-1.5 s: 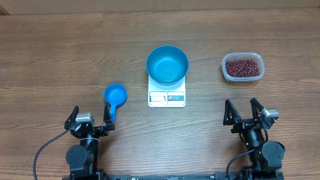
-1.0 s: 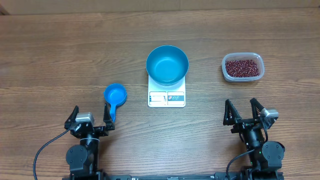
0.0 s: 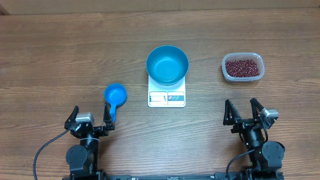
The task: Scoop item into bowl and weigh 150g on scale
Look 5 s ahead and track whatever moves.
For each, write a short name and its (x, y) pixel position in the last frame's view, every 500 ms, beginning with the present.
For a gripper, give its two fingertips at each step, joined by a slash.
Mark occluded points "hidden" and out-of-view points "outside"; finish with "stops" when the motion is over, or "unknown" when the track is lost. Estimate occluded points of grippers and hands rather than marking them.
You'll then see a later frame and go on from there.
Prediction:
robot's left gripper: (79, 107)/(106, 104) (79, 107)/(106, 104) (79, 107)/(106, 104) (79, 106)/(106, 104) (80, 106)/(107, 104) (73, 107)/(101, 104) (70, 94)/(99, 91) (71, 71)/(99, 73) (84, 74)/(108, 80) (86, 77)/(109, 82) (86, 76)/(109, 81)

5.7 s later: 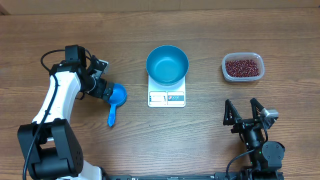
blue measuring scoop: (114, 99) (114, 99) (114, 99) (114, 100) (114, 101) (114, 100) (111, 94) (107, 88) (110, 65) (114, 47) (122, 47)
robot's left gripper: (91, 87)/(112, 93) (92, 88)/(113, 95) (93, 90)/(114, 97) (94, 92)/(114, 99) (95, 95)/(115, 102) (98, 95)/(112, 99) (106, 96)/(106, 96) (102, 82)/(102, 82) (90, 50)/(90, 50) (109, 50)/(109, 50) (115, 55)/(115, 55)

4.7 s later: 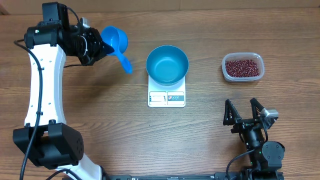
blue measuring scoop: (116, 44) (126, 50) (158, 60) (162, 61) (166, 62) (166, 62) (166, 62) (166, 60) (167, 59) (171, 60) (176, 62)
robot's left gripper: (113, 50)/(113, 50) (122, 60)/(122, 60) (146, 68)/(146, 68) (152, 67)/(152, 66) (154, 68)/(155, 68) (155, 69)/(155, 69) (154, 71)/(154, 71) (154, 71)/(155, 71) (158, 72)/(159, 72) (162, 73)/(162, 73) (170, 77)/(170, 76)
robot's right gripper: (228, 101)/(252, 99) (228, 101)/(252, 99) (228, 101)/(252, 99) (228, 101)/(252, 99) (231, 98)/(250, 96) (238, 95)/(256, 94) (219, 81)/(234, 86) (207, 68)/(212, 73) (213, 58)/(212, 70) (205, 58)/(205, 70) (201, 59)/(201, 71)

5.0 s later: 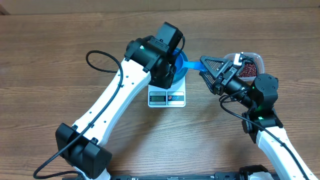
blue measuring scoop: (176, 62) (180, 65) (183, 67) (184, 67) (186, 64) stops
robot's left gripper: (170, 77)/(170, 76) (174, 78)/(174, 78) (175, 78)/(175, 78) (176, 77)/(176, 77) (178, 74)/(178, 74) stops
robot's right gripper: (201, 59)/(201, 71) (200, 62)/(202, 70) (199, 64)/(201, 69) (199, 65)/(201, 69) (199, 66)/(201, 69) stops

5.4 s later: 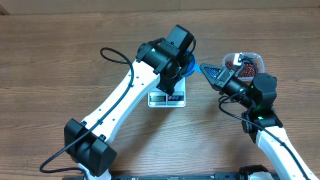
blue measuring scoop: (187, 64) (187, 66) (187, 65) (199, 60) (207, 58) (208, 58) (209, 58) (209, 58) (212, 57) (236, 57) (257, 59)
robot's left gripper: (172, 86)/(185, 63) (167, 82)/(184, 61) (128, 62)/(156, 49) (118, 70)/(142, 76) (117, 84)/(138, 90) (119, 87)/(146, 96) (142, 90)/(156, 98) (157, 95)/(157, 95) (170, 100)/(170, 100) (172, 97)/(173, 97) (175, 96)/(175, 96)
robot's right gripper: (202, 66)/(202, 66) (202, 68)/(202, 68) (203, 67)/(203, 67) (207, 65)/(207, 65) (225, 60)/(225, 60) (224, 61)/(224, 61) (224, 61)/(224, 61) (224, 61)/(224, 61) (224, 62)/(224, 62) (250, 60)/(250, 60) (270, 65)/(270, 65)

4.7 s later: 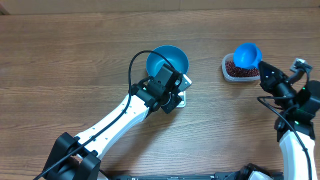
blue measuring scoop: (250, 58) (262, 60) (277, 71) (259, 68) (262, 71) (265, 73) (266, 74) stops
robot's left gripper: (173, 96)/(173, 96) (175, 97)/(175, 97) (177, 95)/(177, 95) (176, 97)/(176, 97) (172, 97)/(172, 97) (172, 96)/(172, 96) (176, 101)/(176, 102) (174, 103)/(174, 103) (173, 98)/(173, 98) stops
robot's right gripper: (262, 64)/(262, 64) (275, 65)/(275, 65) (286, 71)/(286, 71) (260, 68)/(260, 68) (265, 71)/(265, 71) (267, 73)/(267, 73) stops

